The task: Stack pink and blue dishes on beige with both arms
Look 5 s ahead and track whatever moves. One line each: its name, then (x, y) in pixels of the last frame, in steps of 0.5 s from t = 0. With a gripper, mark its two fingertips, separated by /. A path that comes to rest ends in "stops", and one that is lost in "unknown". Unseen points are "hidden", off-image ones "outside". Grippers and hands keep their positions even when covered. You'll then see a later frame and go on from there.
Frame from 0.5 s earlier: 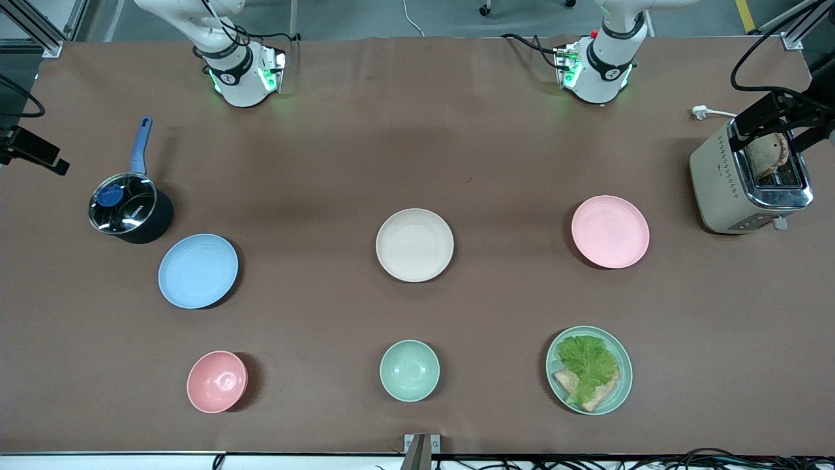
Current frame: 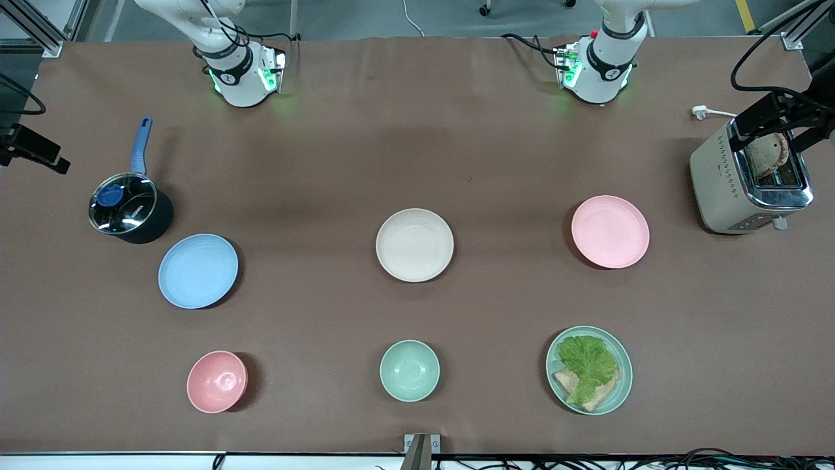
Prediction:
pink plate: (609, 231) (609, 231) (609, 231) (609, 231) (608, 235) (606, 242) (539, 246) (467, 250) (425, 249) (415, 243) (415, 243)
blue plate: (198, 270) (198, 270) (198, 270) (198, 270) (200, 269) (202, 267) (207, 268) (211, 270) (235, 269) (282, 263) (374, 236)
robot's left gripper: (734, 147)/(791, 147) (715, 195)/(763, 195) (655, 241)/(693, 247) (640, 233)/(667, 238) (630, 236)/(645, 237) (639, 243)/(641, 244) (579, 250)/(581, 250) (485, 246)/(487, 246) (448, 239)/(451, 239) (447, 238)/(473, 235) (535, 255)/(575, 250)
robot's right gripper: (12, 161)/(64, 168) (25, 185)/(77, 188) (95, 278)/(135, 272) (142, 283)/(175, 274) (162, 273)/(185, 266) (166, 269)/(168, 269) (132, 263)/(133, 263) (157, 266)/(158, 266) (191, 266)/(192, 266) (240, 255)/(241, 255) (337, 226)/(338, 226)

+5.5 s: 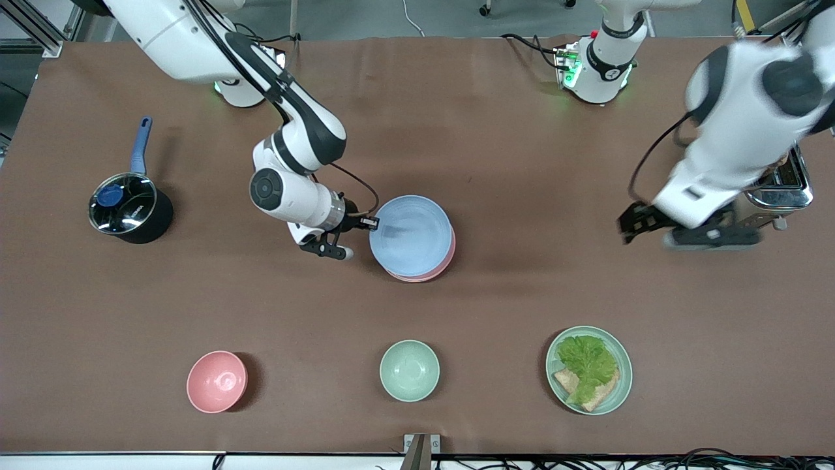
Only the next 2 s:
robot's left gripper: (627, 240)/(675, 240) (722, 174)/(782, 174) (753, 148)/(816, 146) (754, 151)/(814, 151) (751, 151)/(811, 151)
robot's right gripper: (373, 226)/(374, 227) (371, 229)/(378, 230) (278, 237)/(312, 244) (100, 219)/(144, 228) (31, 164)/(80, 174)

